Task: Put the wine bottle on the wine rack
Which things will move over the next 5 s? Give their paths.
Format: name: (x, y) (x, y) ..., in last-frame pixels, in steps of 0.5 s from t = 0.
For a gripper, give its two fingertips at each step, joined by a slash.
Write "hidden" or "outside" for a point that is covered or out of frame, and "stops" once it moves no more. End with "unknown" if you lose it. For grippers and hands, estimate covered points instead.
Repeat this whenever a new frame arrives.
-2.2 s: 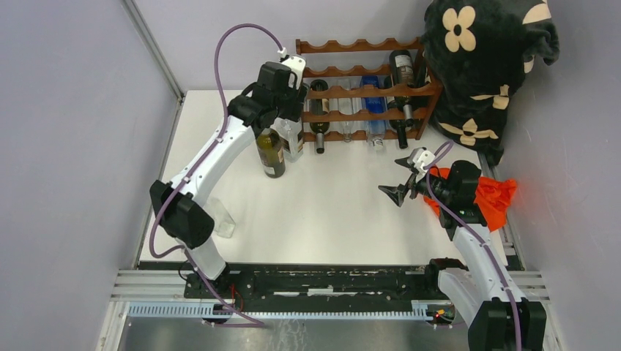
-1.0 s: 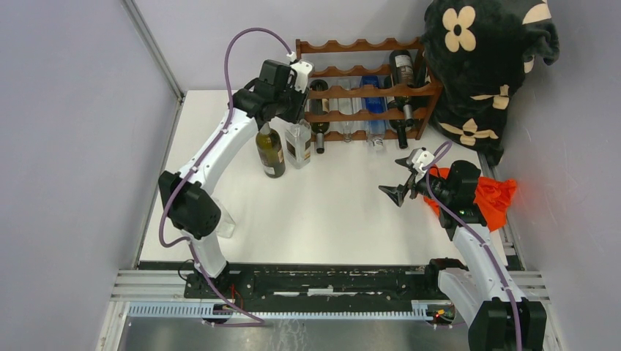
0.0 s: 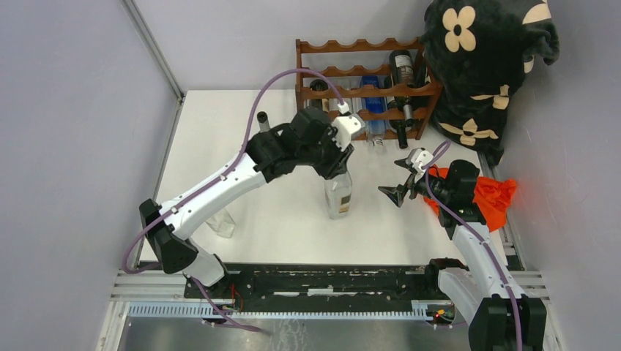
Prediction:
clear square glass bottle: (338, 191) (358, 203) stops
robot's left gripper: (339, 161)/(345, 169) (360, 176)/(366, 185) (365, 160)/(381, 181) (331, 158)/(349, 185) (330, 200)/(345, 224) (322, 199)/(339, 223) (320, 200)/(338, 223) (324, 206)/(338, 232) (330, 206)/(343, 232) (336, 203)/(349, 229) (346, 198)/(357, 222)

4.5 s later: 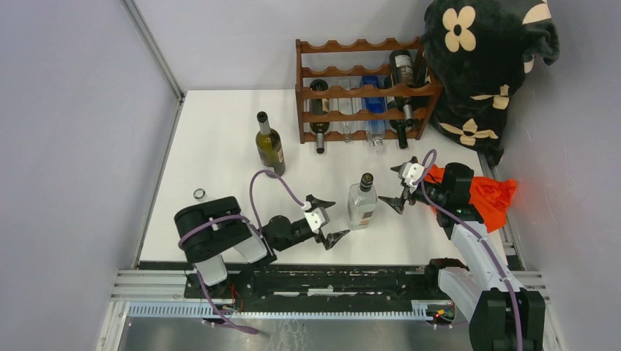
clear square glass bottle: (362, 204) (362, 204) (363, 201) (355, 205) (347, 210) (338, 214) (329, 220) (333, 222) stops
robot's left gripper: (337, 203)/(350, 229) (347, 198)/(358, 222) (360, 202)/(366, 223) (352, 211)/(357, 229) (341, 218)/(348, 235) (310, 219)/(318, 237) (309, 213)/(315, 232) (315, 214)/(318, 234) (318, 213)/(320, 234) (319, 214)/(321, 234) (314, 215)/(316, 235)
robot's right gripper: (379, 196)/(390, 169) (379, 196)/(390, 169) (379, 196)/(390, 169) (380, 195)/(392, 169) (386, 191)/(401, 166) (397, 191)/(410, 165) (381, 218)/(380, 188) (374, 233)/(369, 205) (368, 233)/(364, 211) (364, 233)/(361, 217) (363, 228)/(361, 220)

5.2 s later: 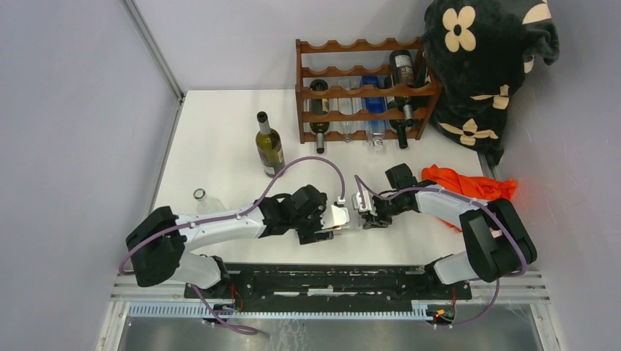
clear square glass bottle: (335, 221) (340, 218) (346, 209) (350, 202) (351, 194) (355, 180) (361, 164) (371, 143) (380, 128) (385, 124) (387, 116)
robot's left gripper: (313, 210)/(317, 234) (314, 189)/(325, 218) (310, 170)/(326, 201) (311, 189)/(324, 218) (313, 195)/(326, 223) (293, 195)/(309, 223) (287, 192)/(304, 219) stops
robot's right gripper: (364, 227)/(362, 219) (369, 224)/(368, 216) (375, 214)/(375, 205) (380, 205)/(381, 196) (377, 204)/(379, 196) (381, 195)/(383, 187) (387, 185)/(391, 178) (397, 162)/(402, 157) (399, 151)/(405, 147) (403, 148)/(409, 144) (402, 142)/(409, 139)

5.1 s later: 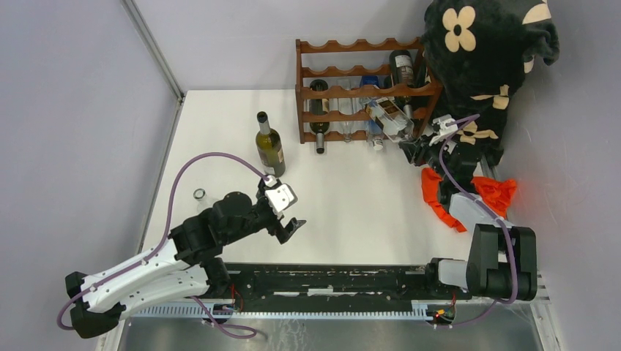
clear square glass bottle: (387, 115) (379, 111) (378, 102) (379, 94) (380, 88) (382, 82) (380, 81) stops
robot's left gripper: (288, 192)/(305, 219) (289, 193)/(306, 220) (287, 191)/(305, 218) (288, 193)/(305, 219) (290, 196)/(307, 222) (294, 194)/(311, 220) (294, 193)/(311, 220) (294, 193)/(310, 220) (292, 192)/(309, 219) (299, 190)/(317, 216) (306, 178)/(326, 203)
robot's right gripper: (400, 141)/(408, 138) (389, 135)/(396, 133) (386, 125)/(394, 124) (381, 120)/(389, 120) (382, 115)/(390, 115) (382, 106)/(390, 107) (376, 104)/(384, 105) (373, 100)/(384, 101) (370, 96)/(385, 96) (366, 113)/(387, 105) (360, 155)/(376, 128)

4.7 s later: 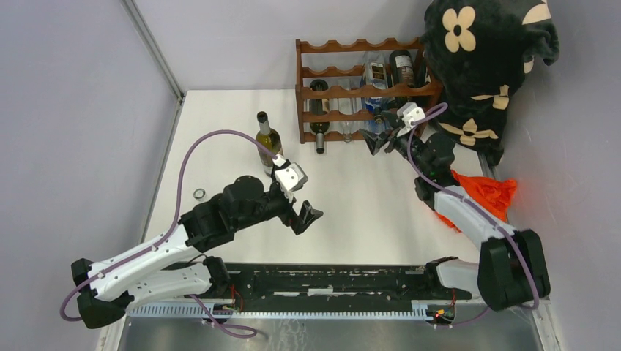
robot's left gripper: (304, 187)/(322, 212) (306, 169)/(328, 191) (288, 173)/(314, 190) (277, 188)/(303, 200) (263, 184)/(291, 191) (258, 186)/(286, 191) (255, 184)/(284, 188) (250, 178)/(278, 180) (249, 179)/(277, 181) (257, 165)/(284, 168) (261, 148)/(286, 151)
robot's right gripper: (361, 129)/(381, 112) (370, 187)/(383, 157) (371, 197)/(381, 167) (371, 198)/(380, 168) stops

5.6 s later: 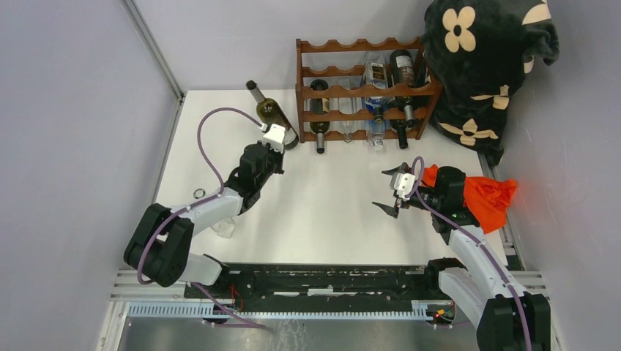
olive green wine bottle: (275, 118) (237, 120) (234, 117) (234, 120) (235, 132) (237, 144) (236, 149) (236, 151) (240, 153) (250, 143) (253, 140)
robot's left gripper: (283, 150)/(284, 150) (283, 152)/(285, 153) (276, 134)/(290, 136) (263, 110)/(281, 103) (257, 118)/(271, 98) (247, 136)/(256, 114) (247, 156)/(255, 134) (249, 164)/(256, 145) (251, 168)/(261, 150) (253, 161)/(268, 144) (254, 161)/(274, 148)

